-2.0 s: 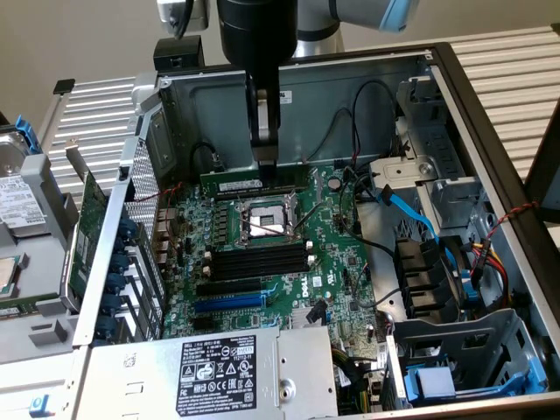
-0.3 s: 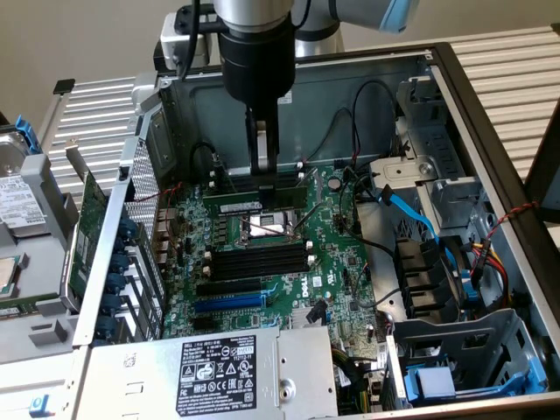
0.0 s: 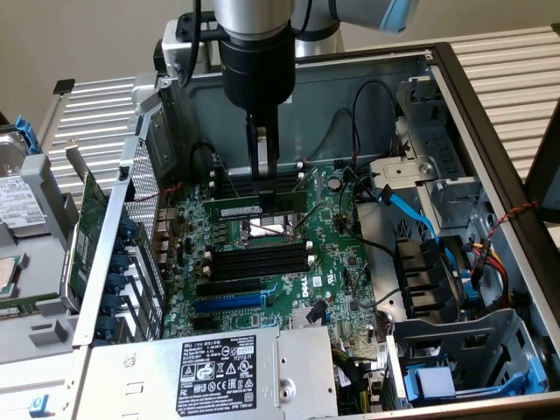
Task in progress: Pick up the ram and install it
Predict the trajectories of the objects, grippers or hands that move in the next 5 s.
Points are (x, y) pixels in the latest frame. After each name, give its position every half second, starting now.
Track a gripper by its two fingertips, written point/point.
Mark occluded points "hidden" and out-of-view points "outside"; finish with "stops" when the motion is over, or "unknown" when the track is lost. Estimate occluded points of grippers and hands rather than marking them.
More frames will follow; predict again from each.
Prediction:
green RAM stick: (255, 207) (256, 213) (256, 217) (255, 220) (255, 222) (255, 225) (255, 227) (255, 230) (256, 232) stops
black robot gripper: (268, 205)/(267, 200) (268, 212)/(267, 207) (268, 216)/(267, 211) (268, 218)/(267, 213) (268, 221)/(267, 216) (268, 224)/(267, 219) (268, 226)/(267, 222) (268, 229)/(267, 224) (268, 231)/(268, 227) stops

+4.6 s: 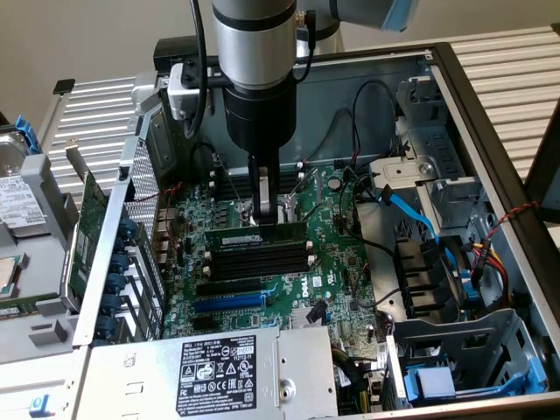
green RAM stick: (256, 235) (256, 236) (256, 237) (257, 238) (257, 239) (257, 240) (257, 241) (258, 243) (258, 244) stops
black robot gripper: (269, 234)/(268, 230) (269, 235)/(268, 231) (269, 236)/(268, 232) (269, 237)/(268, 233) (269, 238)/(268, 234) (269, 239)/(268, 235) (270, 240)/(269, 236) (270, 242)/(269, 238) (270, 244)/(269, 239) stops

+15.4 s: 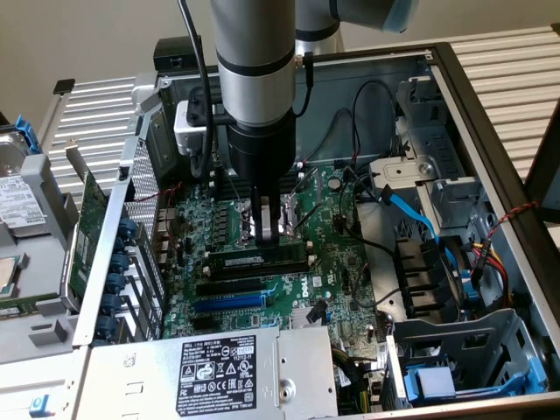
black robot gripper: (270, 255)/(269, 251) (269, 256)/(268, 252) (269, 257)/(268, 252) (269, 258)/(268, 253) (268, 259)/(267, 250) (266, 260)/(265, 246) (265, 262)/(264, 243) (264, 262)/(263, 240) (264, 262)/(263, 240) (262, 262)/(261, 240) (260, 261)/(259, 240)

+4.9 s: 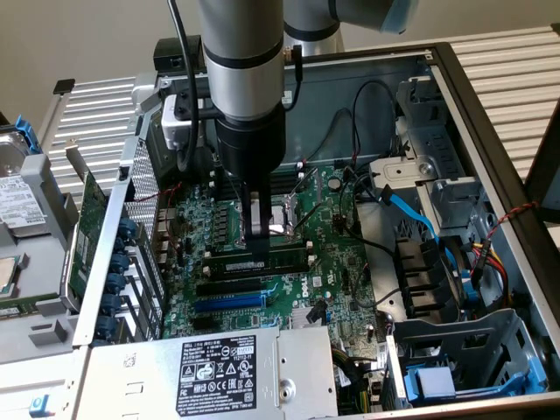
black robot gripper: (260, 262)/(259, 240) (259, 258)/(258, 243) (258, 254)/(258, 246) (258, 253)/(257, 249) (258, 254)/(257, 250) stops

